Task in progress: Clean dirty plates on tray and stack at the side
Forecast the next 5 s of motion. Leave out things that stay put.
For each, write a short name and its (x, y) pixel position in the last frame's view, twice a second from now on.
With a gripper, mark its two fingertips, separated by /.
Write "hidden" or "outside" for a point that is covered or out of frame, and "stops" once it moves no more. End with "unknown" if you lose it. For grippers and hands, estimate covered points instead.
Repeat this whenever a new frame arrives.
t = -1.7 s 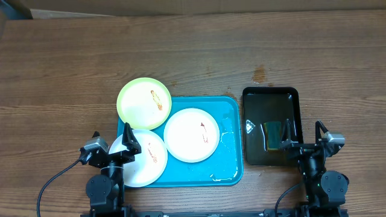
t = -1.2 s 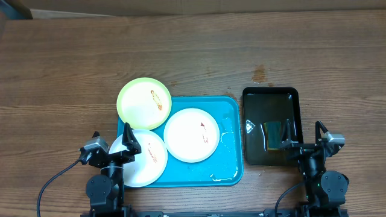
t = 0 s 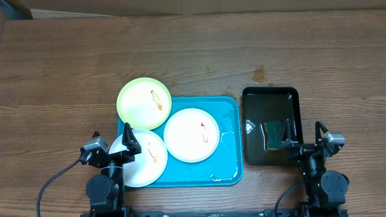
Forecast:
robot's left gripper: (99, 132)/(127, 124) (99, 132)/(127, 124) (99, 132)/(127, 124) (99, 132)/(127, 124) (99, 132)/(127, 124) (100, 133)/(128, 125) (104, 133)/(138, 130) (121, 129)/(151, 119) (159, 133)/(174, 131) (160, 134)/(175, 133) (163, 136)/(175, 135)
robot's right gripper: (286, 122)/(317, 123) (287, 122)/(317, 123) (286, 122)/(317, 123) (287, 122)/(317, 123) (287, 122)/(317, 123) (283, 124)/(312, 124) (293, 119)/(329, 119) (274, 94)/(301, 97) (273, 108)/(298, 117) (266, 120)/(289, 126) (266, 124)/(290, 131)

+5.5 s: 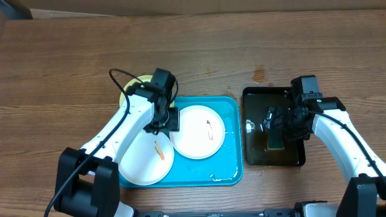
robot's left gripper: (161, 128)/(177, 127) (168, 127)/(181, 127) (171, 132)/(177, 132) stops
robot's right gripper: (265, 124)/(291, 131) (266, 124)/(293, 131) (265, 131)/(292, 138) (272, 144)/(283, 147) (272, 145)/(279, 147) (267, 132)/(280, 135) (267, 129)/(282, 134) (264, 132)/(288, 140) (264, 143)/(289, 151) (262, 145)/(286, 153) (263, 135)/(280, 139)

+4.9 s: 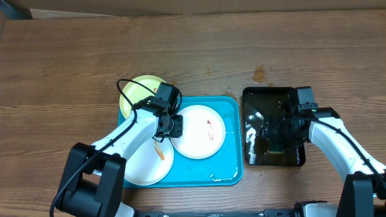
green and yellow sponge: (276, 139) (276, 139) (276, 139) (277, 135) (277, 134) (277, 136) (277, 135) (248, 126) (227, 122) (221, 125) (217, 128)
robot's right gripper: (262, 135)/(281, 140) (265, 134)/(278, 138) (268, 137)/(279, 140) (274, 143)/(274, 143) (275, 132)/(275, 132) (279, 136)/(280, 136) (276, 134)/(276, 134) (246, 117)/(246, 117) (221, 123)/(221, 123) (214, 125)/(227, 121) (222, 124)/(223, 124)

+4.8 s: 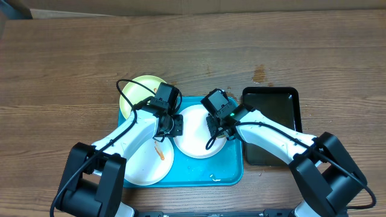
pinkish white plate: (200, 131) (200, 131) (200, 131) (200, 131) (200, 131) (200, 131) (200, 131) (201, 131) (201, 131) (198, 126) (193, 117)
green and yellow sponge: (217, 127) (218, 128) (217, 127) (215, 126) (209, 123) (207, 115) (200, 131) (207, 131) (213, 131) (230, 134) (252, 138)
robot's right gripper: (219, 125)/(224, 123) (221, 125)/(222, 125) (218, 126)/(218, 126) (215, 127)/(215, 127) (208, 129)/(208, 129) (209, 116)/(209, 116) (199, 130)/(199, 130) (198, 133)/(198, 133) (214, 137)/(214, 137) (210, 112)/(210, 112) (269, 127)/(269, 127)

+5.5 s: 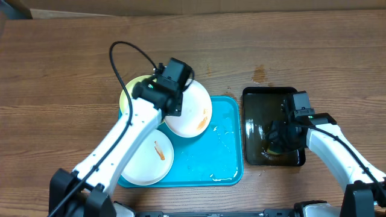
pinkish white plate: (188, 108) (187, 100) (187, 92) (186, 84) (170, 85) (154, 86) (76, 92) (53, 116) (52, 123) stops
robot's left gripper: (162, 103)/(162, 103) (172, 93)/(172, 93) (171, 84)/(171, 84) (172, 85)/(172, 85) (169, 84)/(169, 84) (139, 79)/(140, 79) (53, 105)/(53, 104) (36, 138)/(40, 125) (53, 122)/(62, 100) (117, 128)/(140, 118) (112, 153)/(138, 144)
robot's right gripper: (270, 138)/(281, 141) (264, 136)/(292, 144) (265, 139)/(290, 146) (266, 131)/(285, 136) (262, 136)/(282, 142) (261, 136)/(279, 141) (258, 132)/(283, 140) stops

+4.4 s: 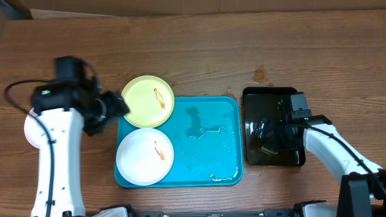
white plate with orange smear: (145, 157) (145, 157) (145, 157) (145, 157) (146, 157) (156, 155) (177, 150) (191, 147) (191, 147) (192, 146) (194, 145)
robot's left gripper: (108, 123)/(130, 110) (112, 149)/(138, 140) (119, 150)/(144, 139) (110, 154)/(137, 144) (115, 163)/(143, 153) (130, 164)/(154, 155) (154, 159)/(177, 155) (159, 148)/(186, 144) (156, 150)/(180, 148) (164, 150)/(173, 149) (166, 148)/(168, 148)

